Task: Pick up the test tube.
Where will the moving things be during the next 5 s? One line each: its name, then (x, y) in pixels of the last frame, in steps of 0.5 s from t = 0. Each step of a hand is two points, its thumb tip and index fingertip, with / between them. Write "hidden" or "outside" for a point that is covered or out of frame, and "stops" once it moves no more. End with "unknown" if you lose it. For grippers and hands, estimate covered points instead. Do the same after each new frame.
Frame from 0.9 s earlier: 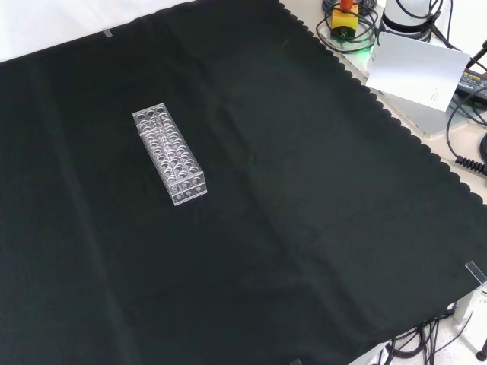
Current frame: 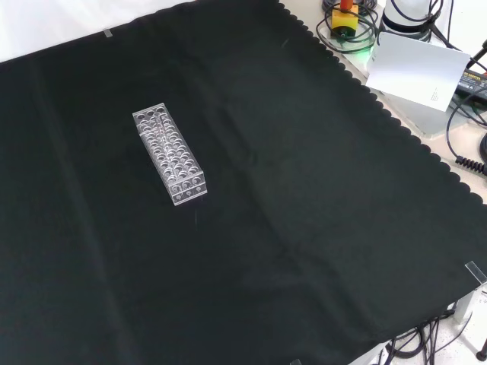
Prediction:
five-fingered robot hand: outside outside (205, 21)/(145, 11) (183, 58)/(123, 59) (178, 75)/(124, 80) (173, 93)/(124, 102) (170, 108)/(128, 120) (174, 112)/(140, 122) (170, 120)/(137, 130) (168, 122)/(140, 132) (168, 121)/(145, 128)

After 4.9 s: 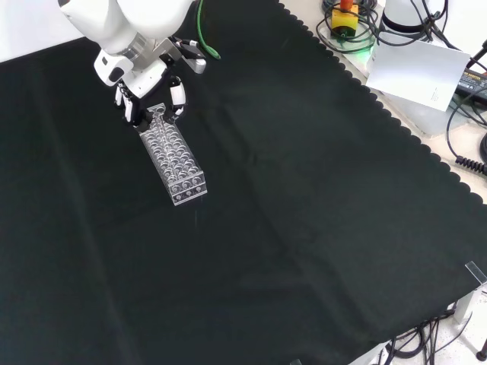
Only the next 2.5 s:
clear test tube: (162, 136) (162, 136) (161, 133) (158, 127) (151, 111) (145, 99)
five-fingered robot hand: (168, 120)/(143, 129) (167, 124)/(151, 125) (165, 123)/(150, 123) (162, 119)/(148, 118) (156, 103)/(140, 102) (151, 90)/(134, 89)

